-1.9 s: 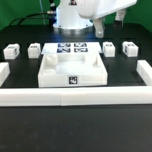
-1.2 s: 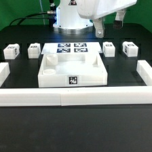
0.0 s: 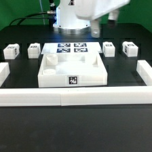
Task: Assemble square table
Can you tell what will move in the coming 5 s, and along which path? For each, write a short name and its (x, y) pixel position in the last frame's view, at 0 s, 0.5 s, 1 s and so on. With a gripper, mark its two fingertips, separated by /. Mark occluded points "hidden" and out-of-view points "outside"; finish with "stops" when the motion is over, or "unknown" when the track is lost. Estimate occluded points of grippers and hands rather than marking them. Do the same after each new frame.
white square tabletop: (72, 69) (72, 69) (72, 69) (72, 69) (70, 71) (69, 71) (78, 72) (108, 76) (111, 77) stops
gripper: (94, 36)/(105, 28) (79, 50)/(79, 44) (79, 52)/(78, 46) (70, 65)/(71, 57) (71, 62)/(71, 61) (71, 61)/(71, 61) (75, 62)/(75, 62) (102, 67)/(102, 67) (105, 67)/(104, 67) (105, 70)/(103, 65) (105, 72)/(102, 63)

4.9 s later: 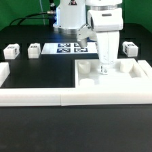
white table leg with tags: (130, 49) (130, 49) (130, 49) (130, 49) (130, 49) (130, 49) (130, 49) (130, 49) (132, 49) (134, 48) (134, 48)
gripper: (105, 72)/(102, 63) (109, 63)/(107, 55) (130, 45)/(136, 39) (129, 46)/(142, 40) (127, 44)/(148, 41) (123, 45)/(143, 43) (121, 46)/(141, 45) (123, 47)/(142, 47) (127, 49)/(146, 50) (132, 50)/(141, 50) (132, 50)/(141, 50)

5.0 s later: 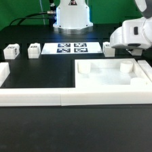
white square tabletop: (112, 78) (112, 78) (112, 78) (112, 78) (112, 78) (112, 78) (112, 78) (112, 78) (112, 78) (115, 76) (115, 77)
white table leg with tags: (134, 48) (128, 20) (133, 25) (138, 21) (143, 17) (147, 17) (143, 42) (142, 55) (142, 61) (144, 67) (143, 67)
gripper: (132, 50)/(141, 50) (125, 25)/(136, 25) (129, 24)/(140, 23) (135, 15)/(147, 14) (138, 8)/(151, 7) (142, 8)/outside (131, 30)/(145, 29) (136, 48)/(149, 46) (137, 54)/(150, 52) (138, 60)/(151, 58) (130, 60)/outside

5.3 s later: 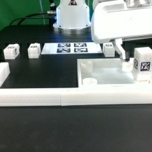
gripper: (130, 60)/outside (127, 55)/outside (127, 59)/outside (130, 66)/outside (138, 65)/outside (135, 64)/(149, 65) (134, 63)/(143, 67) (141, 62)/(144, 66) (136, 61)/outside (129, 64)/outside (137, 64)/outside

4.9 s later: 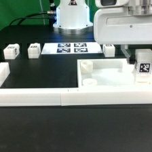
gripper: (132, 64)/outside (138, 63)/(151, 66) (143, 63)/(145, 67) (136, 65)/outside (132, 66)/outside (138, 67)/outside (137, 67)/(151, 68) (139, 66)/(145, 70) (135, 66)/outside (129, 68)/outside (129, 69)/outside

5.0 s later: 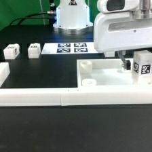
gripper: (129, 69)/outside (137, 68)/(151, 68) (139, 66)/(149, 70) (144, 66)/(146, 71) (145, 63)/(145, 75) (149, 49)/outside (149, 46)/outside (147, 45)/outside (137, 41)/outside (127, 43)/outside (106, 47)/(130, 47)

